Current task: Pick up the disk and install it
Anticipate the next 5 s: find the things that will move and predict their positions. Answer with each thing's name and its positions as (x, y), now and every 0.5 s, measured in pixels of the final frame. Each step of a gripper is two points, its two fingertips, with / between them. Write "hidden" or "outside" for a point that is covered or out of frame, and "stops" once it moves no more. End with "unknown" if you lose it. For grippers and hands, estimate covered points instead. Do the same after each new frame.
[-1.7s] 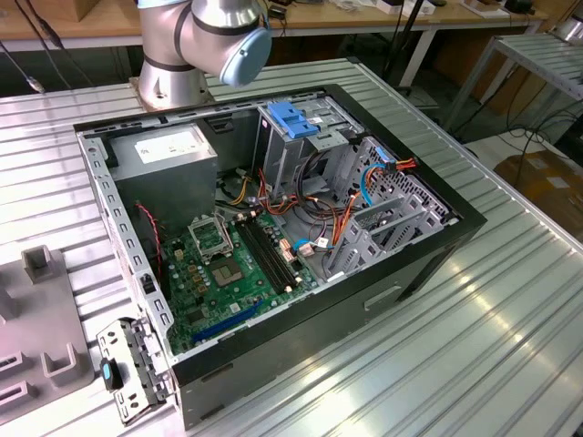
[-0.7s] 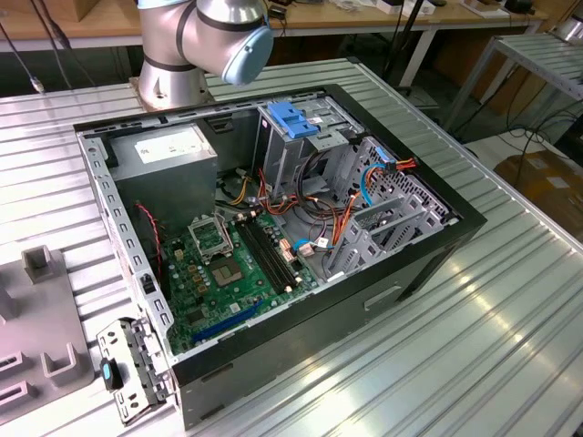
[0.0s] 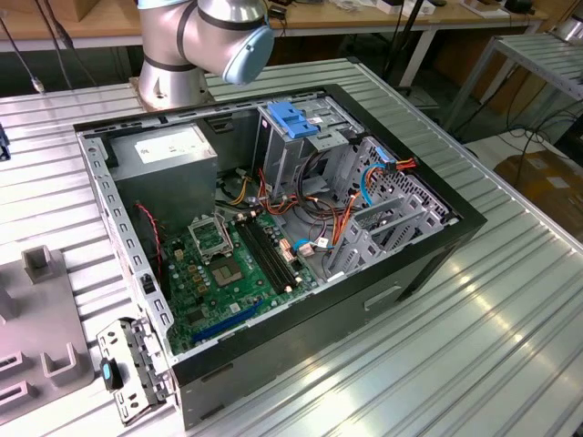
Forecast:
hard disk in blue caddy: (2, 142) (5, 127) (8, 114) (10, 104) (12, 96) (15, 88) (19, 83) (24, 80) (30, 78) (36, 79) (42, 82)

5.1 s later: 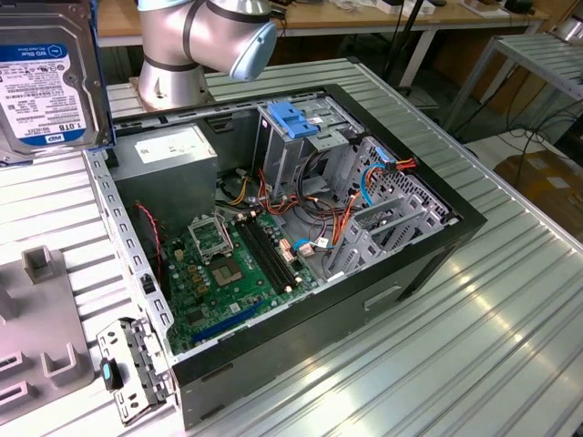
hard disk in blue caddy: (43, 83) (49, 88) (56, 93) (66, 94) (80, 93) (95, 93) (109, 94) (124, 95) (144, 94) (165, 94) (184, 94)
gripper: outside outside outside (6, 61)/(11, 81) (32, 59)/(38, 78) (53, 57)/(60, 76) (73, 56)/(80, 74) (82, 63)/(90, 82) (109, 64)/(118, 82) (131, 63)/(140, 81) (150, 65)/(160, 82)

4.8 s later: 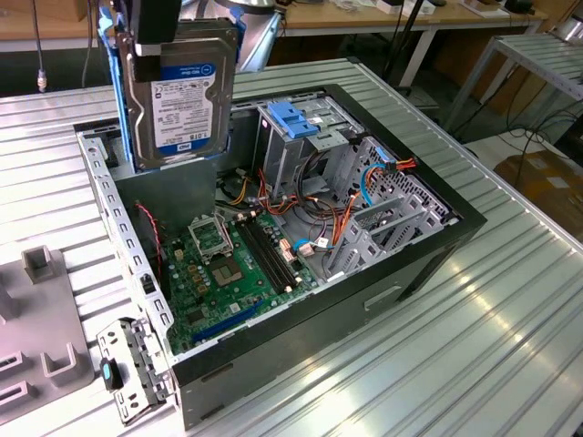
hard disk in blue caddy: (177, 95) (194, 94) (208, 94) (216, 94) (217, 94) (218, 95) (219, 97) (223, 102) (227, 108) (232, 113) (235, 117)
gripper: (139, 64)/(149, 82) (162, 64)/(172, 82) (177, 65)/(188, 82) (184, 65)/(195, 81) (185, 65)/(196, 81) (185, 65)/(196, 81) (187, 67)/(198, 84) (190, 71)/(201, 88) (194, 77)/(206, 94) (198, 83)/(211, 101) (202, 88)/(214, 106)

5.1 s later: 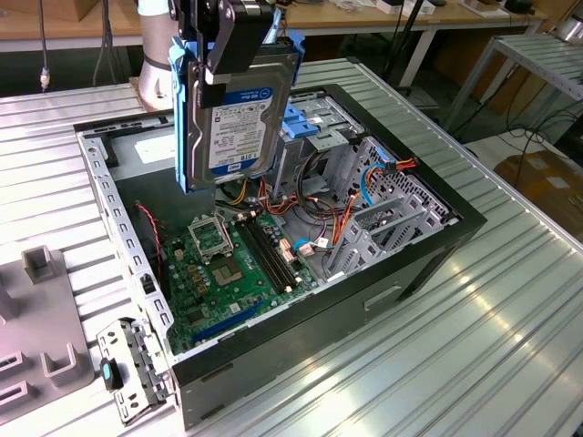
hard disk in blue caddy: (236, 117) (242, 122) (249, 127) (255, 132) (263, 136) (274, 135) (283, 137) (292, 140) (297, 147) (302, 153) (306, 158)
gripper: (203, 89)/(215, 107) (206, 93)/(219, 112) (210, 99)/(223, 118) (217, 106)/(230, 126) (231, 107)/(246, 126) (245, 106)/(259, 126) (254, 107)/(269, 126) (262, 112)/(277, 131) (267, 118)/(283, 138) (274, 126)/(290, 147) (278, 131)/(294, 152)

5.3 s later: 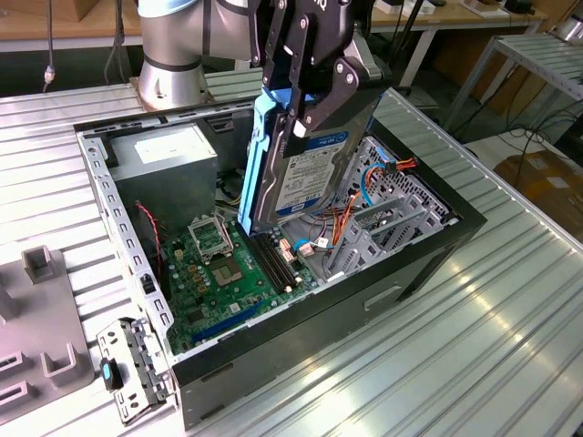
hard disk in blue caddy: (309, 160) (309, 160) (310, 161) (316, 166) (325, 170) (344, 165) (363, 160) (382, 155) (394, 154) (401, 155) (411, 155)
gripper: (279, 132)/(295, 153) (279, 132)/(295, 153) (279, 132)/(296, 154) (282, 136)/(299, 158) (295, 141)/(313, 163) (329, 134)/(347, 154) (357, 128)/(375, 147) (371, 126)/(389, 144) (378, 130)/(396, 148) (391, 130)/(409, 147) (398, 130)/(415, 147)

